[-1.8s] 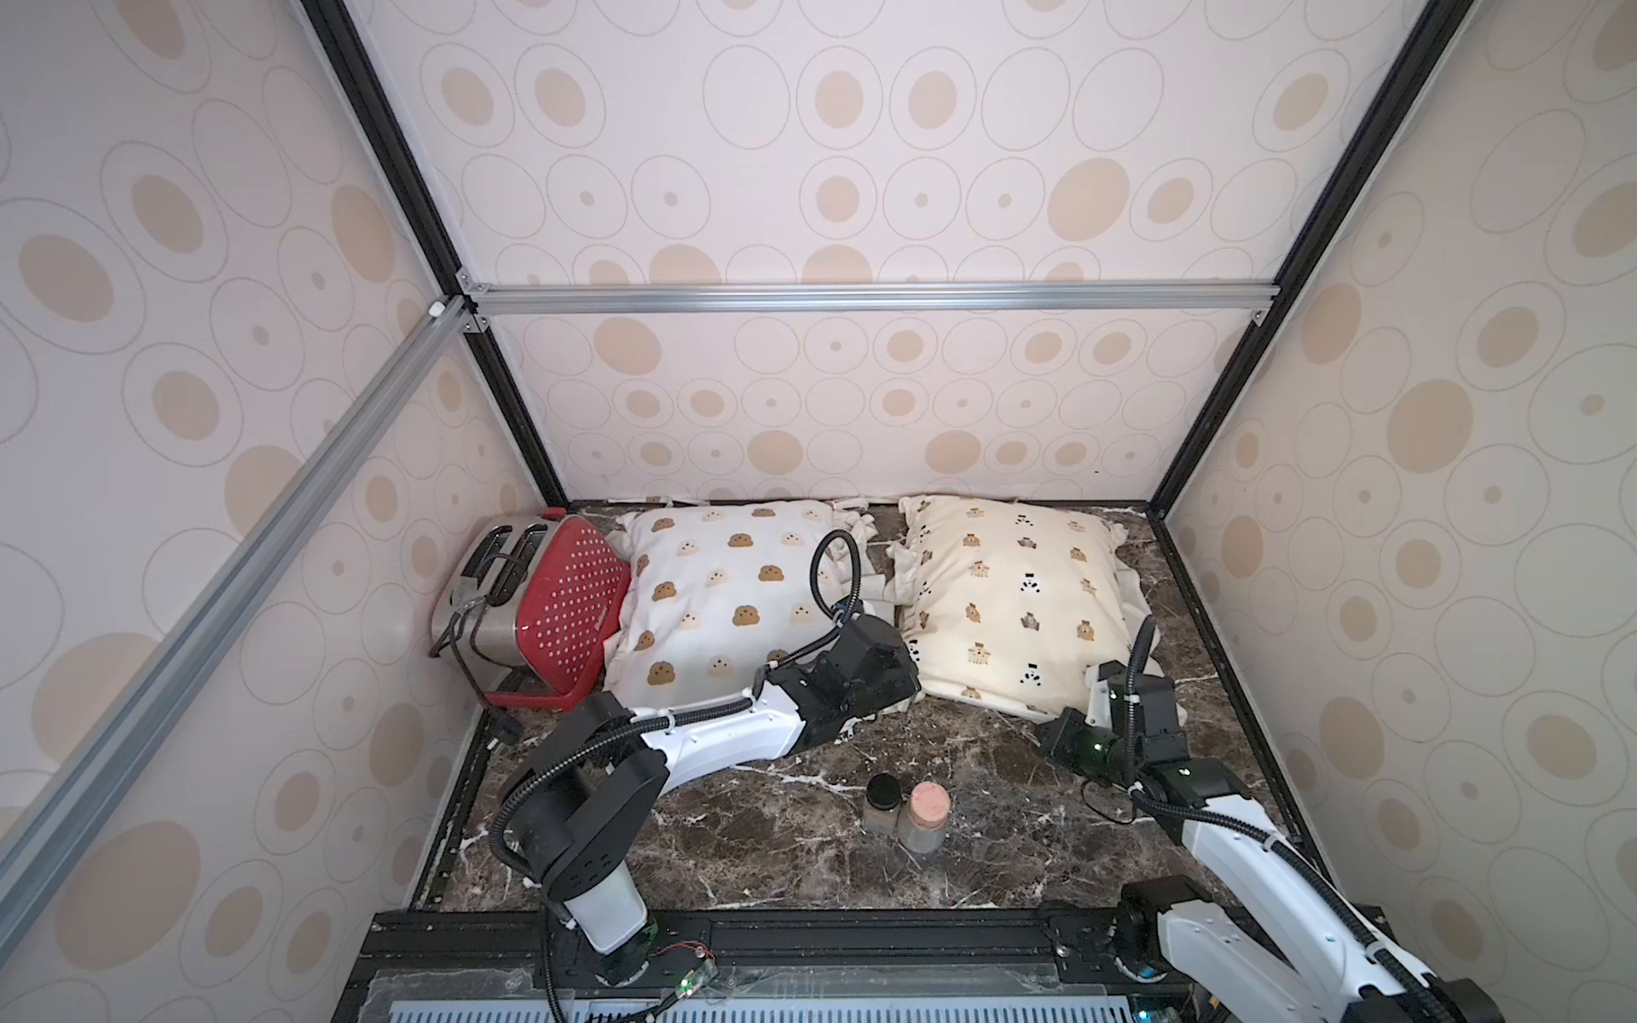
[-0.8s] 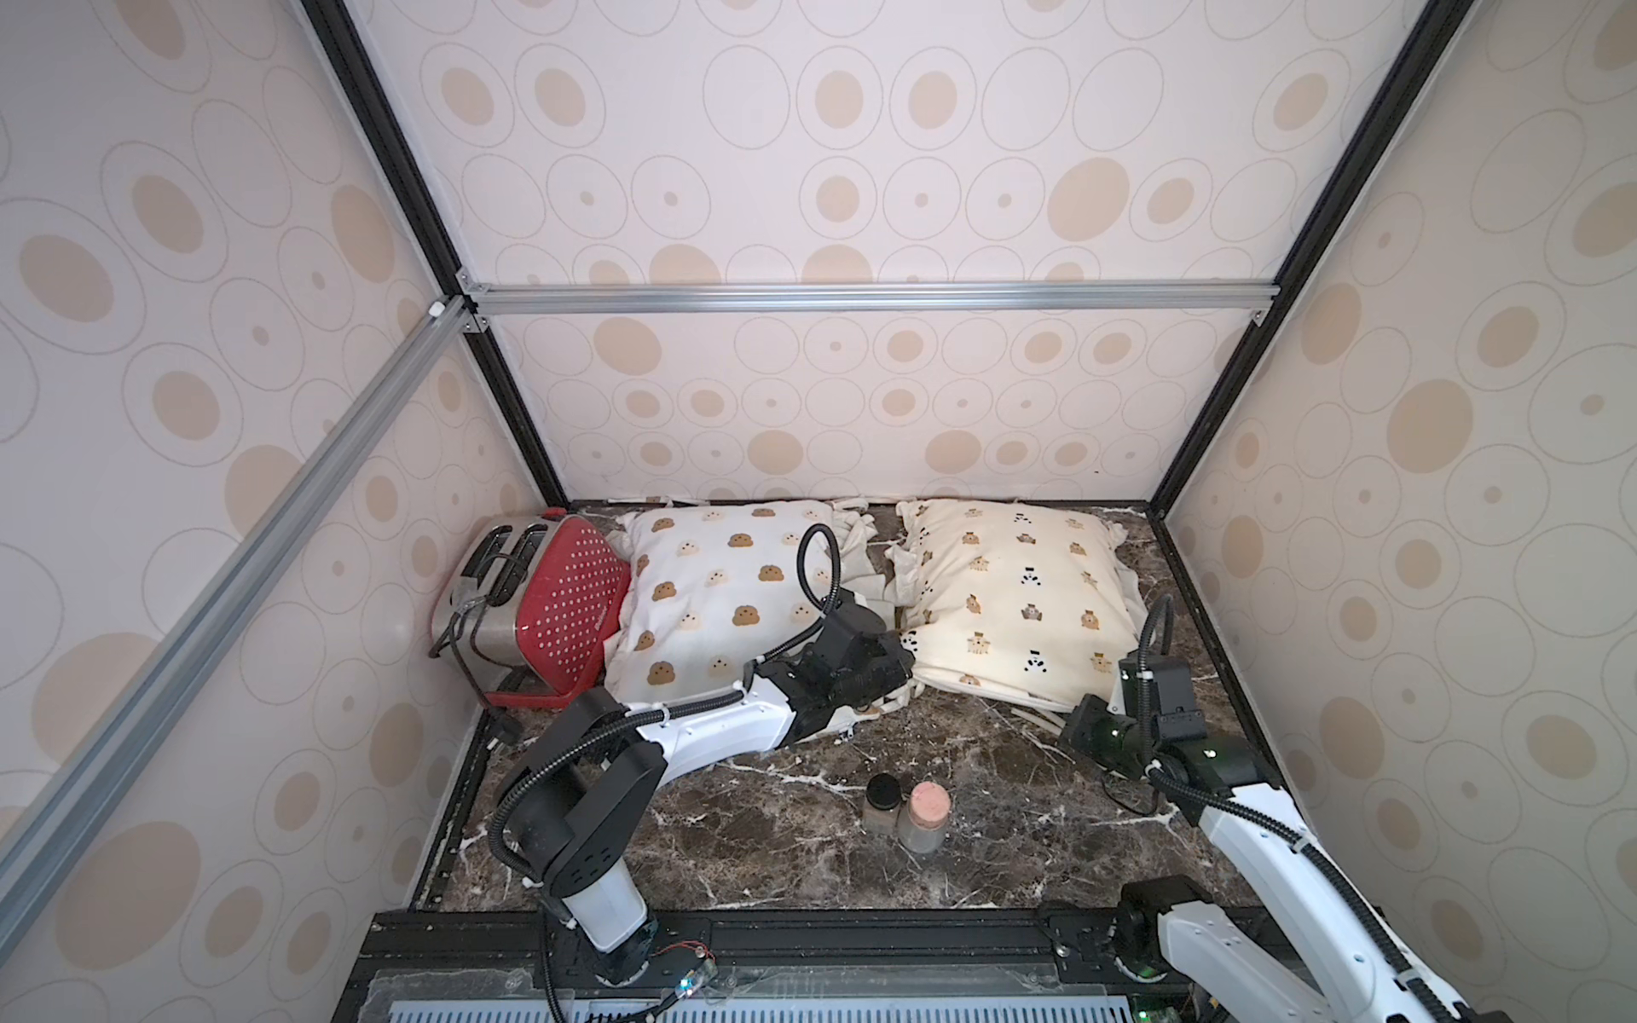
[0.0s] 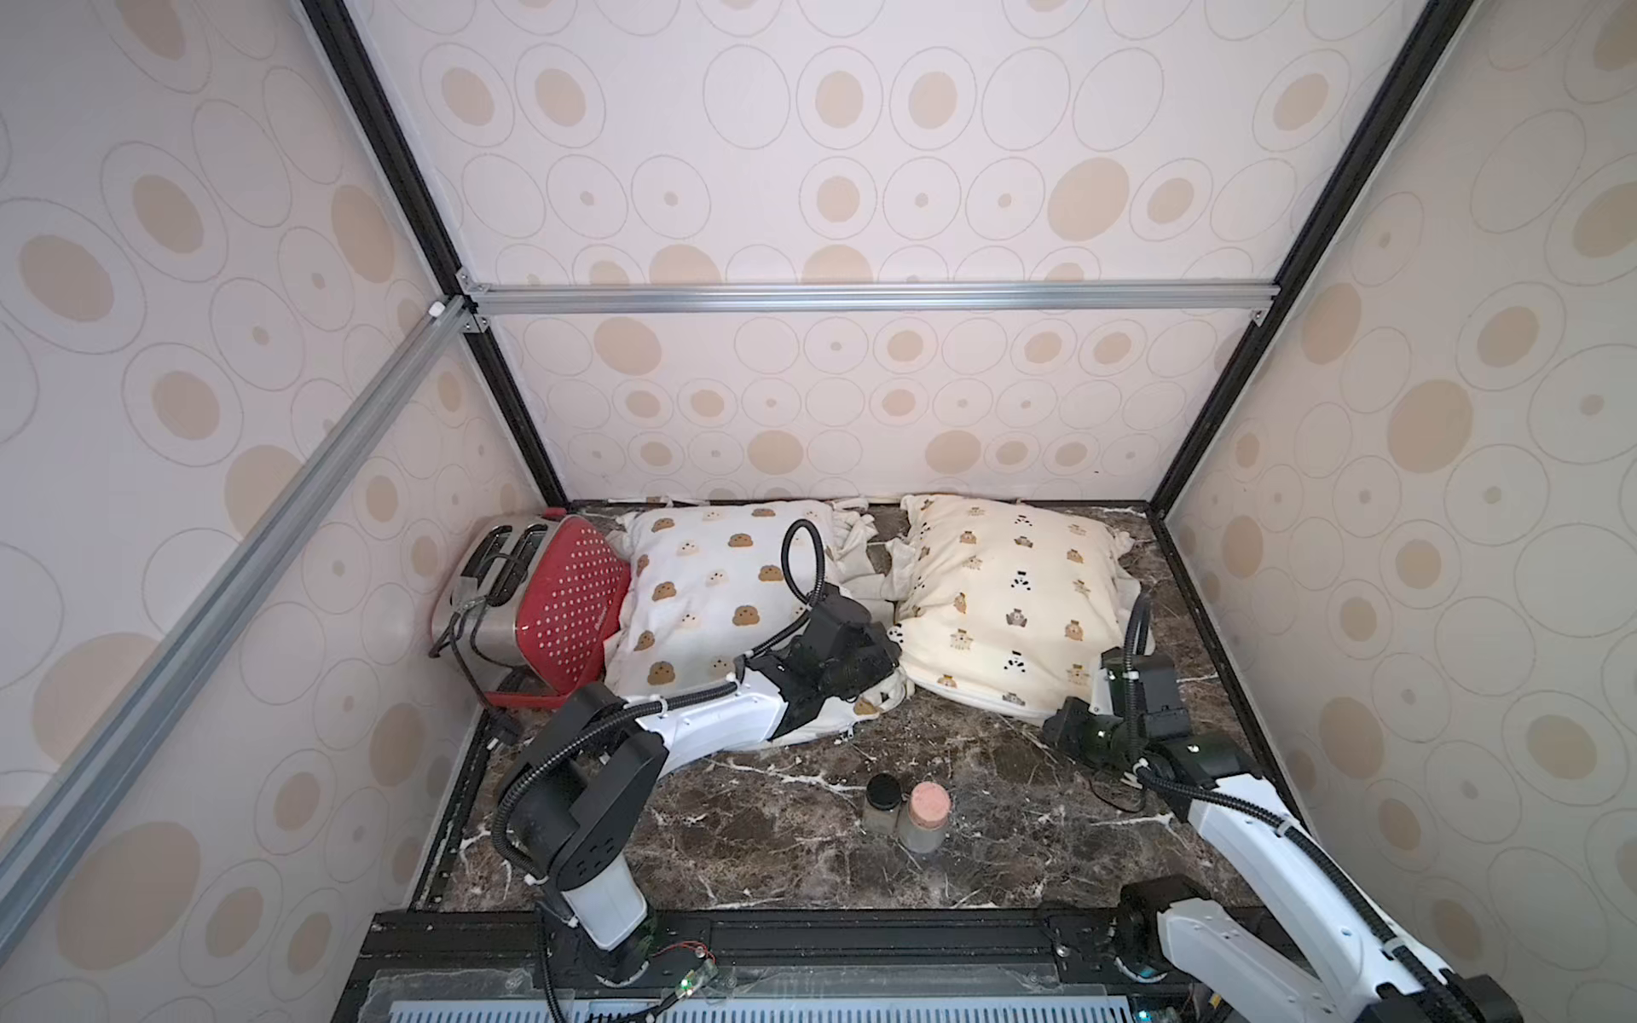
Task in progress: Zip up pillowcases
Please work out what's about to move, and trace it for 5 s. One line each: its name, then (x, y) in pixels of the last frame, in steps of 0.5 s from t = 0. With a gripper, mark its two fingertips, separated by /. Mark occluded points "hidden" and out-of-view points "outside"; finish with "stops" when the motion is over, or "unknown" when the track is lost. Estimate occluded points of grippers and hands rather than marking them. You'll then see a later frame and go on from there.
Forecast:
robot's right gripper: (1045, 725)/(1051, 728) (1019, 731)/(1038, 741) (1023, 719)/(1048, 732) (1005, 716)/(1033, 730) (1009, 718)/(1033, 730) (1014, 721)/(1039, 737) (1025, 698)/(1051, 713) (993, 706)/(1017, 714) (1005, 729)/(1030, 739) (997, 713)/(1025, 720) (991, 709)/(1018, 715)

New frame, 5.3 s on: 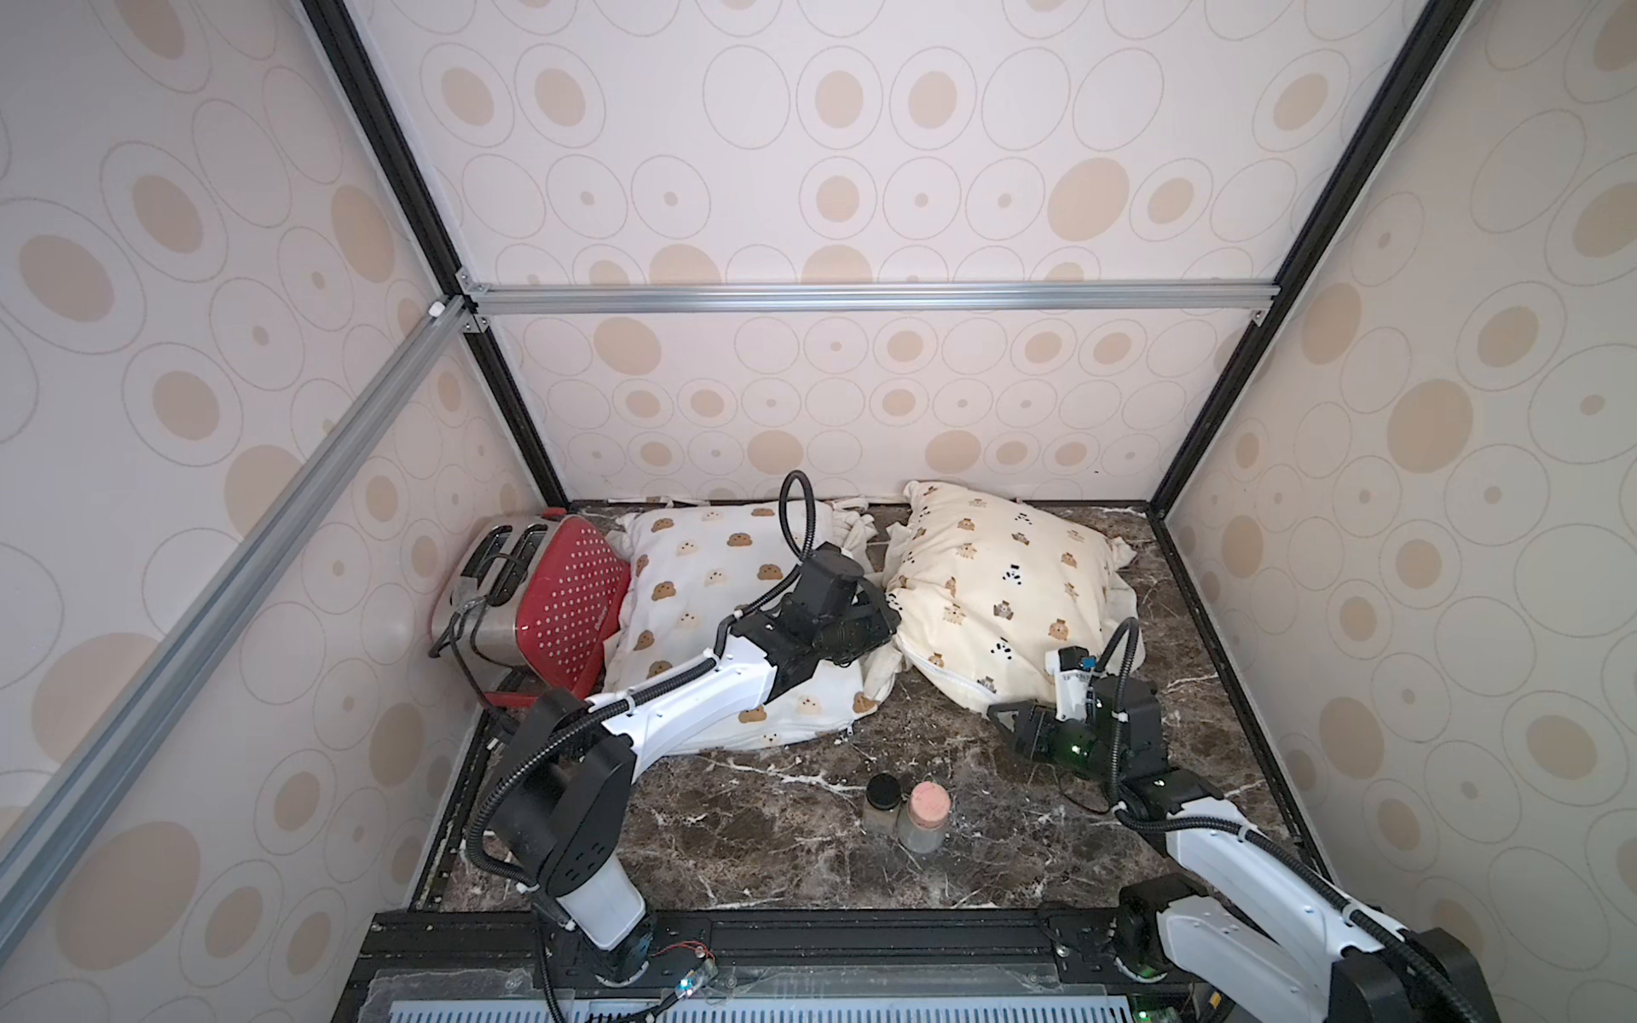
robot's right gripper: (989, 710)/(1012, 714) (995, 709)/(1010, 712) (1003, 707)/(1008, 709) (1018, 722)/(1019, 723) (1024, 720)/(1030, 722) (999, 715)/(1018, 719) (991, 698)/(1007, 699) (1000, 695)/(1008, 696) (1010, 697)/(1011, 697) (1023, 704)/(1025, 704) (1040, 715)/(1042, 716)

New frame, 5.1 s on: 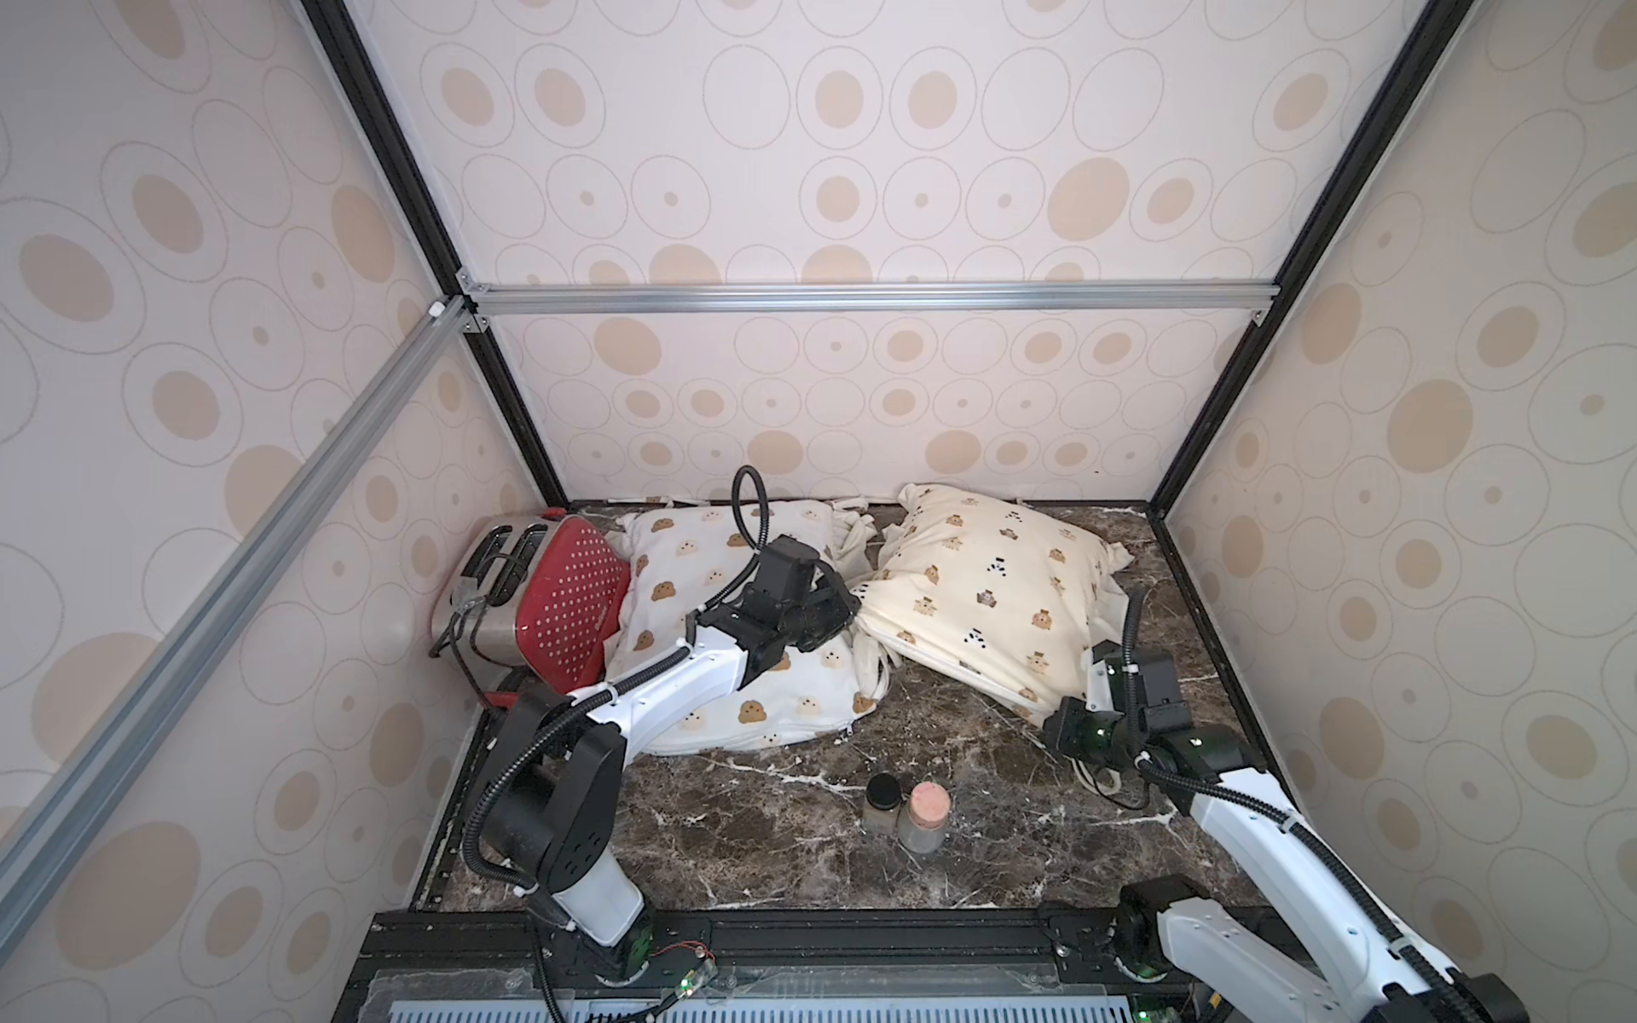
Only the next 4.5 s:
robot's left gripper: (856, 603)/(857, 602) (842, 602)/(843, 602) (868, 634)/(869, 633) (792, 630)/(854, 614) (564, 686)/(631, 662) (583, 656)/(649, 644) (589, 647)/(653, 635) (600, 643)/(664, 635) (602, 644)/(666, 636) (586, 649)/(649, 635)
robot's right gripper: (1046, 725)/(1048, 726) (1027, 727)/(1028, 727) (1103, 725)/(1105, 726) (1109, 658)/(1176, 692) (1087, 660)/(1153, 681) (1044, 638)/(1103, 643) (1030, 637)/(1091, 635) stops

